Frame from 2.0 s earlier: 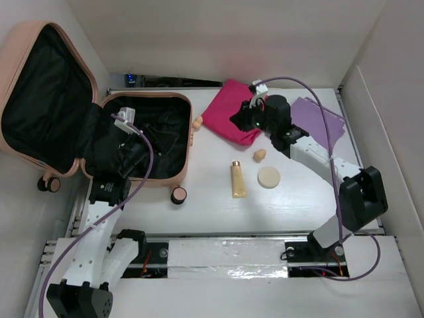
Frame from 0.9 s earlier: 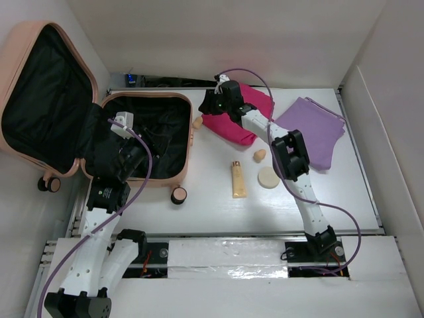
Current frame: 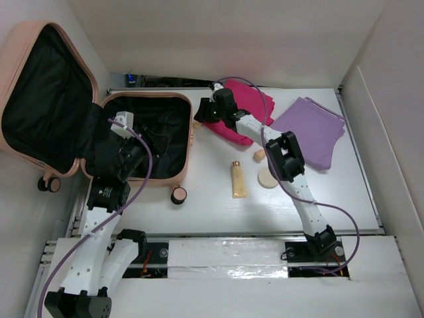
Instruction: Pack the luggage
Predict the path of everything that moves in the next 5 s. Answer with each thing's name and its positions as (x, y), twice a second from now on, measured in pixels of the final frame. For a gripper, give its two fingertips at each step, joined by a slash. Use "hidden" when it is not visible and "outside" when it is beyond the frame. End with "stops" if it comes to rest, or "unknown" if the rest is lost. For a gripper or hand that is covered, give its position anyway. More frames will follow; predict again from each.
beige makeup sponge: (197, 123) (198, 123) (199, 118) (201, 107) (132, 175) (138, 175) stops
beige makeup sponge: (260, 155) (260, 155) (260, 155) (260, 155) (260, 155) (260, 155) (260, 155) (257, 150) (229, 136) hidden (150, 132)
robot's right gripper: (195, 118)/(202, 118) (198, 120)/(203, 120) (206, 124)/(206, 124) (204, 104)/(204, 104) (196, 121)/(197, 120) (257, 144)/(266, 145) (261, 148)/(269, 150) (262, 151)/(262, 151) (197, 122)/(199, 121) (245, 143)/(245, 143) (282, 167)/(289, 170)

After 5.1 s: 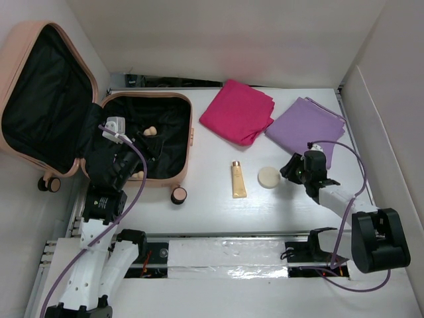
round cream powder puff: (269, 177) (269, 177) (268, 177) (253, 162) hidden hidden (127, 170) stops
gold cosmetic tube: (238, 180) (238, 180) (238, 180) (238, 180) (238, 180) (238, 180) (238, 180) (231, 170) (213, 149) (152, 144) (144, 146)
robot's left gripper: (153, 135)/(163, 135) (152, 135)/(162, 135) (150, 136)/(161, 136) (152, 137)/(159, 136) (151, 135)/(162, 134) (209, 140)/(220, 142) (227, 162)/(242, 165) (231, 166)/(241, 168) (220, 145)/(229, 146) (124, 119)/(133, 114) (154, 114)/(156, 113)
robot's right gripper: (281, 169)/(287, 172) (278, 170)/(283, 171) (277, 174)/(277, 174) (232, 147)/(232, 147) (171, 131)/(180, 130) (272, 137)/(280, 137) (286, 142)/(295, 144) (281, 144)/(289, 145) (280, 144)/(288, 145) (279, 144)/(287, 145) (280, 146)/(280, 146)

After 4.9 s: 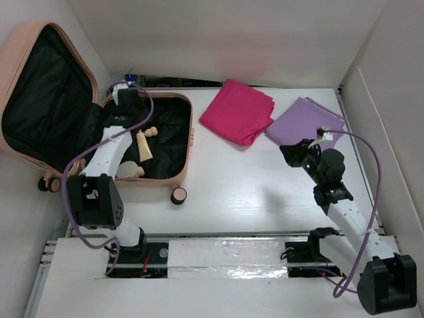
folded magenta garment: (238, 113) (238, 113) (238, 113) (238, 112) (239, 111) (242, 108) (222, 105) (189, 116) (197, 113) (223, 101) (228, 105)
robot's left gripper: (133, 123)/(145, 117) (223, 112)/(224, 111) (226, 125)/(238, 117) (216, 135)/(225, 125) (220, 134)/(225, 126) (223, 124)/(225, 123) (211, 87)/(214, 86) (123, 114)/(125, 112) (152, 106)/(154, 105) (232, 55)/(233, 54) (236, 75)/(237, 74)

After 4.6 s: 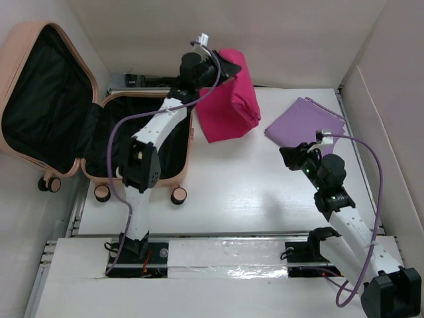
folded magenta garment: (228, 98) (228, 106) (227, 111) (226, 111) (228, 111) (233, 111) (236, 112) stops
robot's left gripper: (237, 66)/(239, 66) (231, 72)/(232, 71) (200, 93)/(210, 86) (211, 90)/(229, 85) (219, 127)/(236, 127) (241, 121)/(243, 121) (236, 123)/(251, 119) (211, 130)/(227, 123) (232, 136)/(234, 135) (239, 127)/(246, 121) (222, 142)/(236, 131)

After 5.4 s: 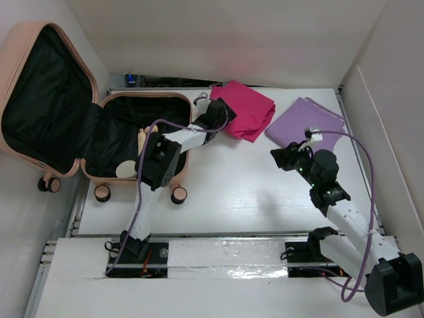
folded magenta garment: (238, 111) (238, 111) (241, 109) (229, 106) (179, 120) (132, 144) (145, 141) (141, 146) stops
folded purple garment: (307, 132) (307, 132) (307, 132) (307, 132) (307, 132) (307, 132) (307, 132) (307, 132) (306, 131) (301, 132) (293, 140)
robot's left gripper: (220, 125)/(234, 113) (221, 125)/(233, 116) (224, 120)/(226, 118) (219, 103)/(221, 102) (142, 101)/(145, 99) (131, 149)/(133, 146) (131, 151)/(141, 132) (126, 136)/(128, 134) (158, 141)/(159, 140) (215, 153)/(216, 153) (244, 152)/(262, 154)
robot's right gripper: (271, 150)/(275, 149) (270, 150)/(275, 150) (270, 150)/(274, 149) (272, 148)/(276, 147) (273, 147)/(278, 146) (274, 147)/(279, 146) (271, 148)/(285, 146) (310, 145)/(311, 145) (320, 145)/(327, 155) (303, 152)/(303, 153) (295, 149)/(309, 158)

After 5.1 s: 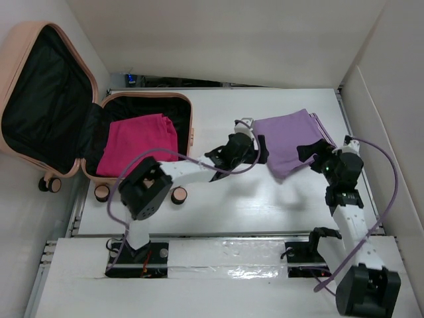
folded purple garment: (291, 141) (291, 141) (291, 140) (209, 110) (164, 137) (151, 141) (146, 142) stops
robot's left gripper: (248, 151)/(267, 153) (262, 148)/(278, 148) (266, 144)/(268, 144) (202, 98)/(204, 97) (127, 146)/(129, 145) (106, 148)/(108, 147) (93, 137)/(104, 127) (50, 163)/(54, 157) (29, 161)/(37, 148) (25, 164)/(30, 157) (77, 136)/(80, 134)
robot's right gripper: (298, 146)/(313, 155) (295, 153)/(311, 156) (289, 153)/(305, 154) (283, 153)/(299, 153) (283, 154)/(298, 154) (280, 155)/(295, 155) (284, 156)/(286, 156) (278, 159)/(278, 159) (274, 161)/(274, 160) (272, 161)/(273, 161) (269, 162)/(270, 162)

